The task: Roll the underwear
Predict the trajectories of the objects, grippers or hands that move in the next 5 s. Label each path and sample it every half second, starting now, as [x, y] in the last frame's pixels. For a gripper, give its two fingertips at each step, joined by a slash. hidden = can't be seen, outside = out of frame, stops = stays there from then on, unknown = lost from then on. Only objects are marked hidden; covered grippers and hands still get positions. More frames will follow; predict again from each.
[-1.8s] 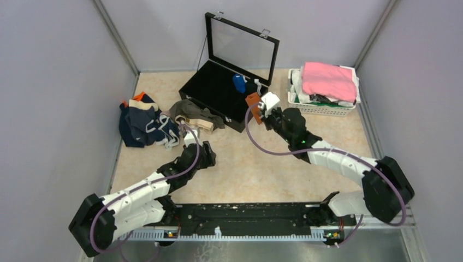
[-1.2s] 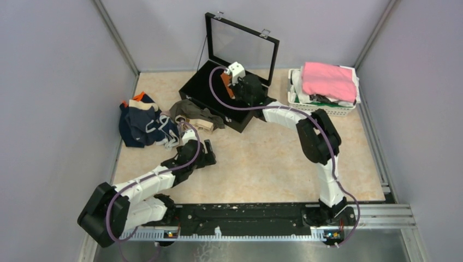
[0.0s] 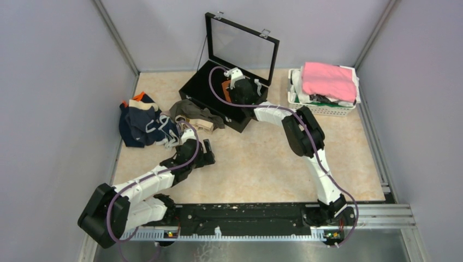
robot's left gripper: [194, 159]/[212, 155] [194, 159]/[213, 155] [194, 159]/[212, 156] [191, 137]/[209, 131] [183, 129]/[200, 121] [172, 129]/[187, 118] [179, 126]/[191, 117] [206, 133]/[218, 127] [209, 129]/[215, 126] [209, 126]/[209, 126] [203, 116]/[203, 116]
robot's right gripper: [231, 95]/[231, 95] [231, 98]/[234, 97] [228, 100]/[239, 95] [243, 96]/[256, 92] [262, 136]/[275, 133] [266, 146]/[278, 144] [266, 147]/[277, 145] [265, 149]/[277, 147] [266, 149]/[277, 147] [266, 149]/[278, 146] [270, 148]/[281, 145]

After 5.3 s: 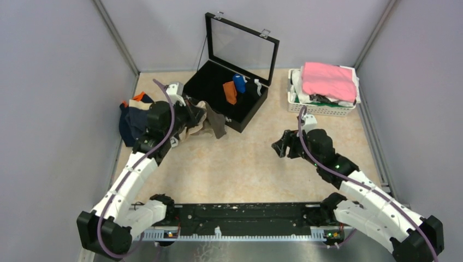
olive underwear with beige waistband: [198, 120] [185, 110] [165, 101] [162, 106] [160, 110] [159, 114] [163, 117] [169, 121] stops
pink underwear with cream waistband: [195, 123] [195, 123] [195, 123] [194, 122] [194, 121] [196, 123] [215, 137] [245, 156] [253, 159] stops
robot's left gripper: [204, 110]/[204, 110] [196, 92]/[196, 92] [154, 78]/[154, 78] [148, 84]/[148, 84] [148, 86]/[148, 86] [148, 88]/[148, 88] [154, 93]/[154, 93] [164, 103]/[173, 98] [196, 119]/[214, 116] [242, 146]/[254, 156] [255, 154]/[263, 165]
robot's right gripper: [273, 144]/[285, 142] [271, 145]/[283, 143] [233, 143]/[244, 139] [205, 129]/[216, 124] [201, 131]/[210, 125] [207, 133]/[210, 130] [235, 140]/[235, 140] [270, 160]/[270, 159] [277, 159]/[277, 159] [270, 159]/[270, 159] [269, 160]/[269, 160]

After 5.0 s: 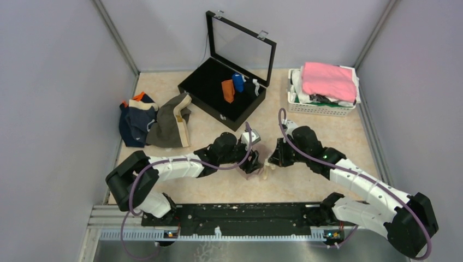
robot's left gripper: [255, 154]/[263, 165] [258, 158]/[263, 167] [262, 158]/[262, 158] [259, 152]/[259, 152] stops
robot's right gripper: [270, 159]/[270, 159] [270, 160]/[270, 159] [273, 158]/[277, 157] [277, 159]/[287, 158] [271, 160]/[279, 159] [267, 165]/[272, 164] [269, 164]/[272, 164] [265, 165]/[269, 164] [265, 167]/[269, 167] [262, 168]/[267, 167] [267, 169]/[267, 169]

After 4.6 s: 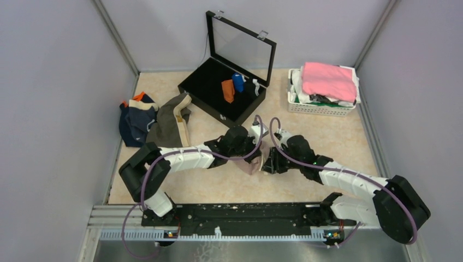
pink underwear with cream waistband: [251, 157] [251, 157] [252, 157] [253, 156] [254, 156] [254, 156] [253, 152] [254, 135] [263, 108] [260, 123] [256, 151]
robot's left gripper: [261, 154]/[261, 154] [261, 153]/[261, 153] [251, 158]/[256, 162] [247, 160]/[255, 163] [252, 167]/[260, 170] [258, 166]/[258, 166] [245, 153]/[245, 153] [222, 120]/[222, 120] [228, 81]/[228, 81] [225, 141]/[225, 141] [228, 171]/[228, 171]
robot's right gripper: [262, 168]/[266, 167] [266, 168]/[266, 168] [259, 166]/[259, 166] [261, 169]/[261, 169] [261, 169]/[261, 169] [261, 169]/[261, 169] [271, 159]/[271, 159] [288, 134]/[288, 134] [306, 94]/[307, 94] [294, 139]/[295, 139] [286, 170]/[286, 171]

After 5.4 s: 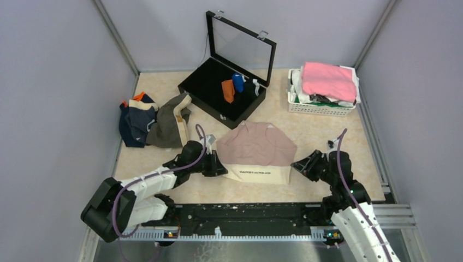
pink underwear with cream waistband: [256, 153] [256, 153] [256, 153] [260, 153] [264, 154] [268, 154] [268, 154] [268, 154] [269, 154] [271, 155] [277, 157]
robot's left gripper: [226, 171]/[227, 171] [213, 164]/[223, 163] [227, 162]/[238, 165] [231, 161]/[242, 165] [247, 164]/[259, 170] [283, 178]/[296, 189] [289, 174]/[302, 183] [295, 175]/[307, 182] [300, 180]/[305, 183] [301, 182]/[301, 182] [308, 179]/[308, 179]
robot's right gripper: [292, 164]/[295, 166] [295, 160]/[302, 164] [295, 151]/[300, 153] [294, 145]/[297, 146] [299, 150]/[299, 150] [310, 149]/[310, 149] [309, 151]/[309, 151] [309, 151]/[309, 152] [309, 151]/[309, 152] [312, 151]/[312, 151] [315, 142]/[315, 142]

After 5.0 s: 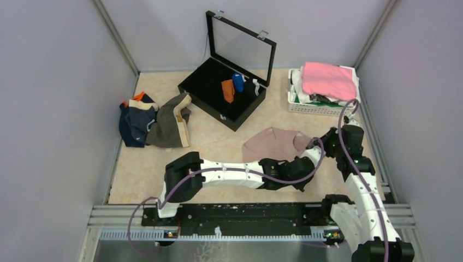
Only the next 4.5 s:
pink underwear with cream waistband: [278, 157] [273, 159] [267, 160] [265, 164] [264, 166] stops
robot's left gripper: [306, 179]/[306, 179] [284, 174]/[284, 174] [268, 174]/[268, 174] [254, 182]/[254, 182] [249, 183]/[249, 183] [242, 184]/[247, 185] [232, 178]/[246, 180] [235, 178]/[242, 179] [238, 184]/[242, 185] [241, 185]/[241, 185]
robot's right gripper: [314, 142]/[314, 142] [289, 138]/[289, 138] [268, 135]/[268, 135] [256, 141]/[256, 141] [251, 145]/[251, 145] [243, 143]/[244, 144] [248, 135]/[251, 135] [255, 144]/[258, 144] [252, 146]/[255, 146] [245, 148]/[248, 148]

